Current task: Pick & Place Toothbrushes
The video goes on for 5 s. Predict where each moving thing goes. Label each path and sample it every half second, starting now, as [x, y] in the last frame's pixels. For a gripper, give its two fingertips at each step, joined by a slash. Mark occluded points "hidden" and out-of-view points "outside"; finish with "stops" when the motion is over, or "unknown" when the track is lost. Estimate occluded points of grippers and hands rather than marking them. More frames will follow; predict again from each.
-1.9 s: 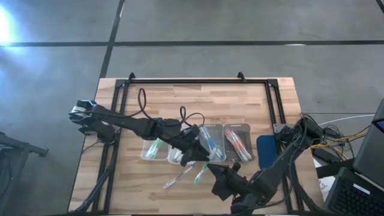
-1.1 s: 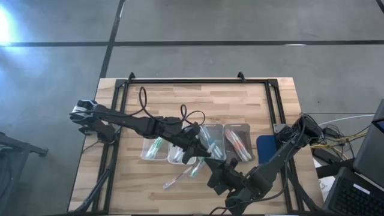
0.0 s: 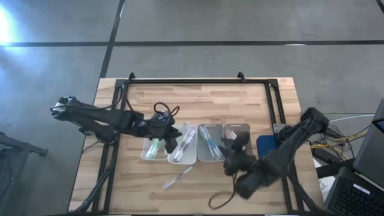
green toothbrush: [173, 137] [159, 133] [154, 133] [154, 137] [154, 141] stops
robot's left gripper: [182, 132]/[182, 133] [162, 125]/[163, 126] [157, 129]/[158, 129] [157, 129]/[158, 129] [158, 134]/[158, 134] [160, 135]/[161, 136] [160, 136]/[162, 137] [157, 134]/[161, 138] [161, 132]/[165, 136] [174, 141]/[178, 146] [179, 155]/[182, 161]
robot's right gripper: [218, 145]/[220, 139] [233, 141]/[234, 134] [240, 135]/[240, 131] [241, 133]/[241, 130] [241, 134]/[242, 129] [241, 133]/[242, 127] [241, 134]/[242, 127] [241, 134]/[242, 129] [244, 132]/[244, 129] [262, 115]/[262, 115] [276, 108]/[276, 108]

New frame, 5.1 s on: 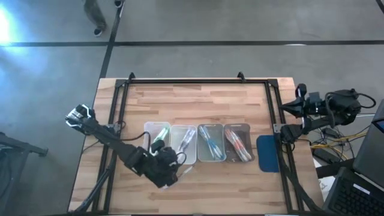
robot's left gripper: [178, 157]/[181, 163] [179, 160]/[182, 166] [180, 170]/[181, 176] [182, 178]/[183, 183] [179, 173]/[181, 176] [179, 174]/[180, 177] [179, 180]/[179, 183] [179, 177]/[179, 180] [183, 183]/[183, 186] [183, 177]/[184, 185] [181, 175]/[183, 181]

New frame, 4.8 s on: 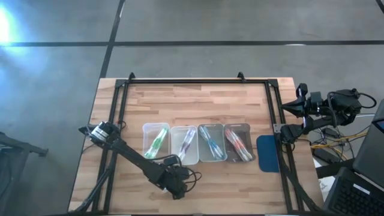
purple toothbrush: [178, 181] [177, 181] [177, 181] [177, 181] [177, 181] [177, 181] [177, 181] [176, 185] [183, 193] [193, 175] [197, 152]
robot's left gripper: [181, 174]/[183, 182] [181, 177]/[182, 181] [177, 183]/[178, 187] [168, 185]/[169, 189] [171, 183]/[173, 190] [168, 181]/[171, 188] [169, 185]/[169, 186] [168, 188]/[168, 188] [174, 195]/[174, 195] [188, 174]/[188, 174] [192, 143]/[192, 143]
robot's right gripper: [279, 107]/[279, 107] [279, 107]/[279, 107] [279, 107]/[279, 107] [279, 107]/[279, 107] [279, 107]/[279, 107] [279, 107]/[279, 107] [279, 107]/[279, 107] [279, 107]/[279, 107] [277, 107]/[277, 107] [258, 115]/[258, 115] [240, 136]/[240, 136]

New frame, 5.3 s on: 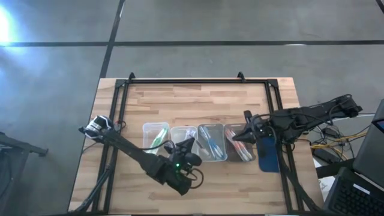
purple toothbrush: [199, 144] [200, 137] [200, 136] [201, 136] [206, 132] [222, 123] [226, 120] [224, 124] [221, 132] [222, 146] [209, 156]
robot's left gripper: [193, 138]/[193, 138] [198, 133]/[198, 133] [198, 131]/[198, 131] [197, 131]/[197, 131] [198, 131]/[197, 131] [194, 125]/[193, 127] [175, 122]/[177, 126] [169, 128]/[171, 132] [199, 160]/[199, 165] [199, 163]/[199, 169] [181, 153]/[181, 159]
robot's right gripper: [234, 139]/[233, 139] [225, 145]/[223, 140] [213, 146]/[212, 138] [207, 145]/[207, 138] [208, 141]/[208, 141] [221, 127]/[221, 126] [229, 123]/[229, 123] [223, 127]/[223, 126] [219, 130]/[219, 129] [220, 146]/[220, 146] [209, 156]/[209, 155]

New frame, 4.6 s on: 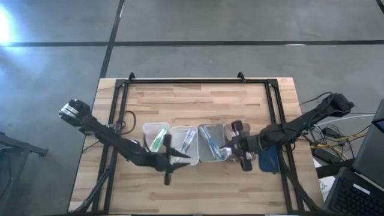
purple toothbrush: [222, 150] [205, 157] [187, 165] [186, 165] [184, 165] [183, 165] [182, 166] [182, 166] [183, 156] [183, 140] [182, 125]
robot's left gripper: [192, 158]/[192, 164] [182, 153]/[182, 159] [181, 155]/[180, 166] [186, 158]/[185, 170] [190, 162]/[189, 171] [190, 164]/[190, 168] [190, 165]/[190, 167] [190, 165]/[190, 167] [191, 157]/[191, 159] [193, 134]/[193, 135] [187, 121]/[188, 122]
robot's right gripper: [220, 150]/[220, 149] [203, 159]/[203, 158] [188, 163]/[188, 162] [183, 162]/[183, 161] [183, 161]/[183, 160] [184, 161]/[183, 160] [184, 162]/[183, 160] [188, 162]/[187, 155] [216, 135]/[217, 127] [245, 108]/[248, 103] [250, 105]/[252, 98]

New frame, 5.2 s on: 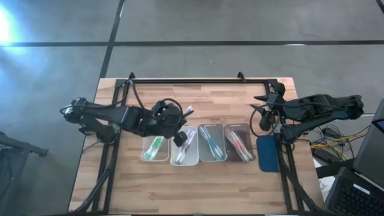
purple toothbrush: [181, 121] [179, 123] [181, 127] [187, 135] [187, 141] [186, 143] stops
robot's left gripper: [186, 119]/[187, 120] [180, 126]/[181, 126] [182, 130]/[183, 131] [186, 139]/[187, 140] [187, 144]/[188, 145] [187, 146]/[188, 147] [186, 146]/[188, 147] [186, 143]/[190, 147] [183, 136]/[187, 140] [188, 124]/[192, 130] [190, 125]/[191, 133]
robot's right gripper: [250, 105]/[254, 98] [252, 102]/[255, 96] [252, 103]/[255, 96] [252, 102]/[254, 97] [253, 104]/[256, 98] [253, 103]/[256, 98] [253, 103]/[256, 98] [253, 104]/[256, 99] [253, 104]/[255, 100] [251, 108]/[252, 105] [238, 117]/[239, 115]

